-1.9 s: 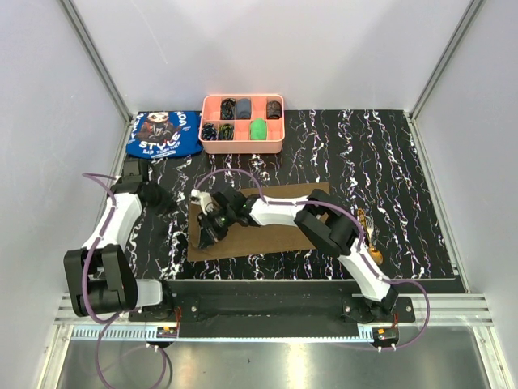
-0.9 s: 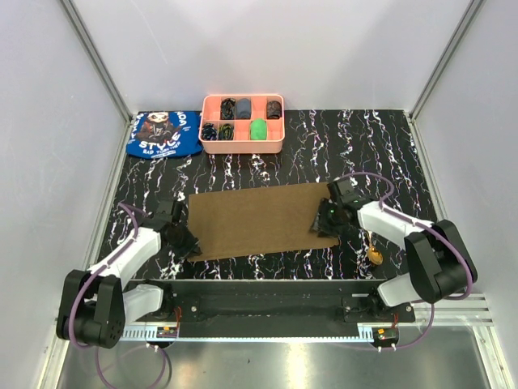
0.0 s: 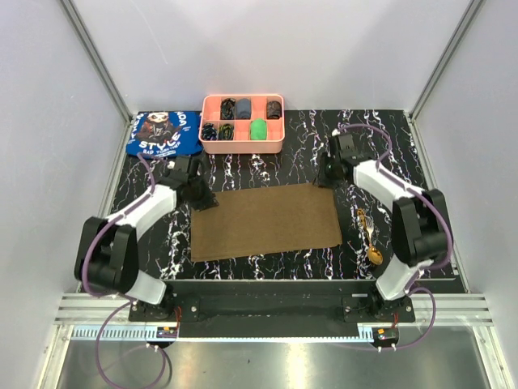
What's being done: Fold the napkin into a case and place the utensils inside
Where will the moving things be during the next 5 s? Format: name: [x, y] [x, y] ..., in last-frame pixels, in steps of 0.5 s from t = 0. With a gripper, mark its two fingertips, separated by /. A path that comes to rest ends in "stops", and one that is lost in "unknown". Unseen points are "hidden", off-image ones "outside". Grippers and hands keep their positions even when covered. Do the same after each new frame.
robot's left gripper: [217, 204]/[217, 204] [201, 206]/[201, 206] [198, 197]/[199, 197] [229, 207]/[231, 207] [236, 216]/[238, 215] [246, 216]/[248, 215] [279, 212]/[280, 211] [273, 217]/[275, 216] [235, 227]/[237, 225] [257, 198]/[258, 197] [228, 230]/[230, 229]
robot's right gripper: [313, 184]/[319, 185] [320, 183]/[323, 185] [318, 176]/[332, 182] [330, 205]/[346, 210] [327, 209]/[341, 212] [334, 209]/[334, 209] [339, 192]/[339, 192] [308, 186]/[308, 186] [283, 196]/[283, 196] [280, 196]/[280, 196] [256, 209]/[256, 209]

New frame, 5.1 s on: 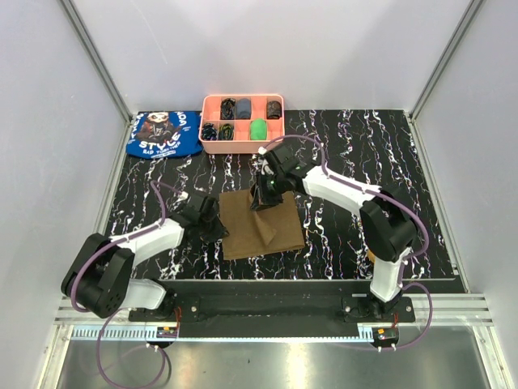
brown cloth napkin: [261, 223] [259, 222] [258, 223] [257, 223] [248, 223] [246, 222] [246, 221] [246, 221] [258, 220] stops
robot's left gripper: [226, 235]/[228, 234] [227, 234]/[228, 234] [227, 234]/[228, 234] [221, 236]/[222, 235] [201, 220]/[204, 218] [203, 214]/[208, 211] [226, 198]/[236, 196] [219, 204]/[229, 200] [238, 239]/[251, 236] [214, 222]/[231, 214] [213, 232]/[229, 224]
robot's right gripper: [252, 210]/[252, 210] [239, 210]/[239, 210] [235, 214]/[235, 214] [231, 217]/[233, 217] [210, 215]/[222, 219] [222, 203]/[239, 207] [261, 214]/[269, 216] [273, 233]/[277, 234] [275, 185]/[284, 186] [286, 223]/[302, 228] [280, 243]/[290, 248]

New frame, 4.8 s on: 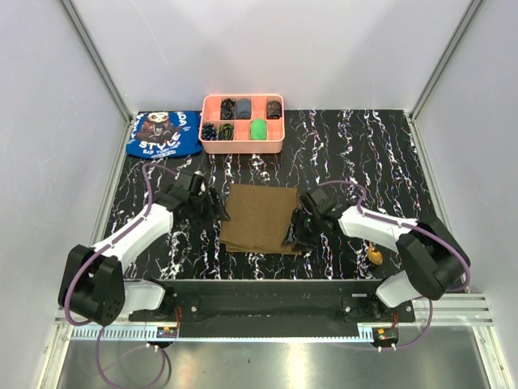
brown cloth napkin: [262, 220] [262, 220] [262, 220] [262, 220] [262, 220] [264, 217] [267, 210] [267, 204] [267, 214] [268, 220] [269, 220]
robot's left gripper: [213, 227]/[229, 219] [213, 232]/[229, 225] [213, 233]/[230, 225] [213, 239]/[230, 231] [217, 238]/[232, 231] [227, 237]/[227, 237] [243, 175]/[243, 175] [239, 152]/[239, 152] [240, 214]/[240, 214] [236, 237]/[236, 237] [241, 244]/[241, 244]
robot's right gripper: [282, 245]/[293, 250] [282, 242]/[291, 247] [284, 245]/[294, 250] [288, 246]/[289, 247] [288, 244]/[288, 245] [288, 242]/[288, 242] [301, 165]/[301, 165] [297, 157]/[297, 157] [298, 209]/[298, 209] [297, 227]/[297, 227] [300, 229]/[300, 229]

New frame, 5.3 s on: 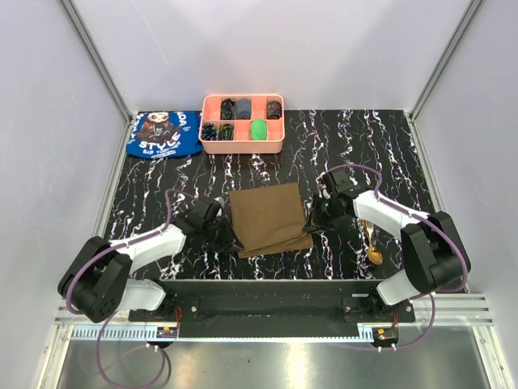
robot's left gripper: [242, 249]/[243, 248] [231, 247]/[242, 241] [247, 239]/[254, 236] [243, 254]/[251, 251] [250, 253]/[255, 250] [242, 221]/[250, 216] [241, 215]/[243, 213] [237, 204]/[241, 202] [235, 215]/[238, 213] [232, 208]/[235, 206] [228, 202]/[234, 198]
robot's right gripper: [304, 232]/[305, 232] [308, 238]/[313, 239] [313, 245]/[315, 245] [309, 230]/[312, 231] [307, 243]/[310, 245] [294, 229]/[299, 231] [241, 240]/[242, 240] [246, 253]/[247, 254] [238, 256]/[239, 257] [245, 264]/[246, 264] [247, 256]/[249, 256]

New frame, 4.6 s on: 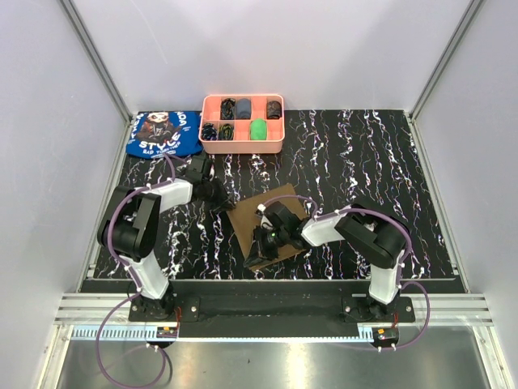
robot's left gripper: [232, 209]/[235, 207] [227, 198]/[233, 195] [261, 238]/[268, 237] [263, 248]/[269, 247] [263, 249]/[268, 248] [265, 248]/[270, 248] [265, 249]/[270, 248] [264, 249]/[270, 248] [263, 245]/[269, 244] [245, 232]/[251, 230] [241, 242]/[246, 240]
robot's right gripper: [245, 265]/[246, 266] [247, 254]/[251, 254] [301, 230]/[313, 233] [314, 237]/[322, 240] [313, 237]/[320, 239] [314, 236]/[320, 238] [314, 234]/[319, 235] [311, 234]/[317, 235] [313, 234]/[315, 235] [306, 227]/[306, 227] [253, 210]/[253, 210]

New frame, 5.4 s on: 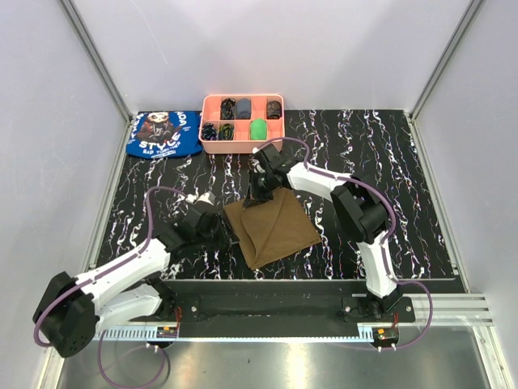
robot's left gripper: [234, 241]/[238, 240] [219, 236]/[223, 234] [220, 237]/[224, 235] [234, 233]/[238, 231] [255, 227]/[258, 225] [259, 240]/[261, 239] [255, 251]/[257, 250] [256, 242]/[259, 240] [254, 261]/[256, 260] [235, 228]/[246, 223] [188, 213]/[199, 200]
robot's right gripper: [245, 206]/[245, 206] [239, 202]/[239, 202] [235, 206]/[235, 206] [232, 204]/[235, 204] [252, 181]/[266, 185] [271, 184]/[273, 185] [278, 184]/[279, 184] [281, 173]/[286, 176] [259, 207]/[266, 210] [263, 212]/[277, 214] [243, 255]/[255, 249]

